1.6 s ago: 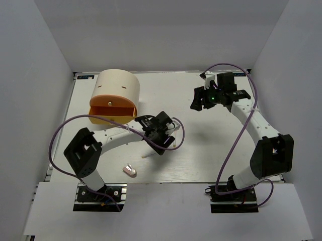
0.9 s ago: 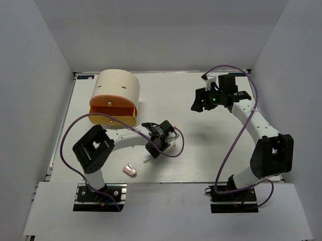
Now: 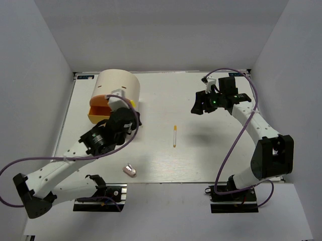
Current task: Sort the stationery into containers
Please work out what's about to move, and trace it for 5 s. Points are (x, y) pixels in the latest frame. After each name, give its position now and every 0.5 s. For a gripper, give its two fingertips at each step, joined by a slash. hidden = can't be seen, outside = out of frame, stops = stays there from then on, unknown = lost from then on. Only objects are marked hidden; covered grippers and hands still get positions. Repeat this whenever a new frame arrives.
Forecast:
white marker with yellow cap: (136, 113) (122, 113) (111, 111) (112, 107) hidden hidden hidden (119, 114) stops
white marker with orange cap: (175, 136) (175, 136) (175, 136) (175, 136) (175, 136) (175, 136) (175, 136) (175, 136) (177, 136) (171, 121) (145, 108)
robot's left gripper: (137, 113)/(138, 113) (115, 118)/(115, 116) (112, 112)/(112, 111) (112, 108)/(112, 106) (112, 109)/(112, 108) (114, 111)/(114, 104) (117, 108)/(126, 96) (121, 136)/(133, 128) (117, 143)/(129, 135) (116, 148)/(127, 140) (115, 151)/(127, 142)
robot's right gripper: (191, 111)/(200, 108) (191, 110)/(199, 108) (191, 112)/(199, 109) (191, 113)/(199, 110) (191, 114)/(199, 111) (191, 114)/(199, 111) (181, 122)/(184, 121) (173, 133)/(181, 130) (174, 131)/(177, 130) (172, 127)/(172, 126) (136, 94)/(136, 93)

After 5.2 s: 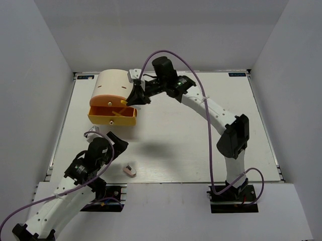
white marker with orange cap: (131, 105) (117, 105) (120, 113) hidden hidden hidden hidden hidden hidden hidden hidden
yellow drawer: (112, 115) (112, 115) (112, 115) (112, 114) (112, 114) (112, 114) (113, 111) (114, 109) stops
robot's left gripper: (115, 152)/(126, 143) (115, 153)/(126, 143) (114, 154)/(125, 144) (119, 143)/(122, 141) (112, 131)/(123, 125) (112, 124)/(122, 119) (110, 122)/(119, 118) (110, 118)/(118, 113) (111, 115)/(119, 110) (111, 130)/(117, 124) (117, 136)/(120, 128)
robot's right gripper: (126, 104)/(126, 102) (113, 104)/(113, 103) (115, 111)/(114, 103) (121, 100)/(121, 100) (153, 106)/(153, 106) (170, 106)/(170, 105) (174, 107)/(174, 106) (175, 106)/(175, 105) (176, 106)/(176, 106) (177, 111)/(177, 110) (179, 111)/(179, 111)

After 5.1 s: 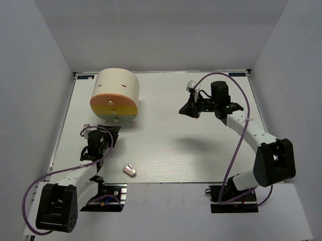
robot's left gripper: (117, 134)/(119, 127) (114, 127)/(114, 121) (115, 124)/(115, 118) (116, 121)/(116, 117) (116, 121)/(116, 118) (116, 121)/(116, 118) (116, 121)/(116, 121) (117, 125)/(117, 119) (117, 120)/(118, 116) (117, 118)/(117, 116) (117, 126)/(117, 123)

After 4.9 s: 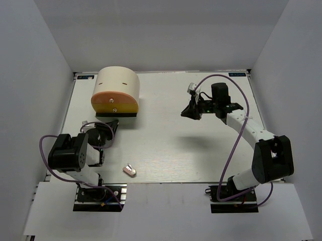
small pink stapler: (130, 171) (130, 171) (130, 171) (130, 171) (130, 171) hidden (132, 146) hidden hidden hidden hidden
robot's left gripper: (117, 123)/(117, 121) (117, 131)/(118, 122) (111, 128)/(117, 119) (102, 144)/(112, 133) (88, 142)/(98, 130) (86, 146)/(96, 133) stops
robot's right gripper: (181, 114)/(181, 113) (175, 127)/(176, 118) (159, 149)/(159, 149) (137, 172)/(136, 162) (131, 177)/(132, 166) (128, 173)/(130, 165) (131, 156)/(132, 150) (128, 120)/(130, 114) (126, 115)/(128, 109) (126, 118)/(128, 112) (126, 120)/(128, 110)

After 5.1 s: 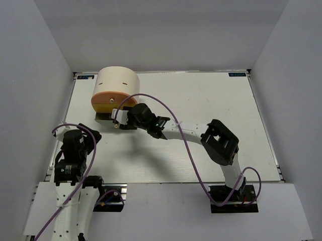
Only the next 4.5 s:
grey-green drawer: (116, 119) (116, 119) (116, 119) (116, 118) (116, 116) (116, 114) stops
robot's left gripper: (86, 144)/(96, 132) (107, 143)/(111, 138) (114, 139)/(120, 132) (117, 133)/(122, 125) (118, 129)/(121, 121) (118, 126)/(121, 118) (119, 124)/(121, 116) (117, 131)/(122, 120) (114, 127)/(124, 120) (110, 118)/(122, 114)
robot's right gripper: (126, 121)/(128, 111) (130, 117)/(130, 116) (156, 119)/(157, 116) (166, 118)/(168, 115) (168, 117)/(170, 114) (169, 118)/(171, 116) (170, 118)/(172, 116) (170, 123)/(173, 118) (170, 120)/(181, 109) (180, 109)/(193, 100)

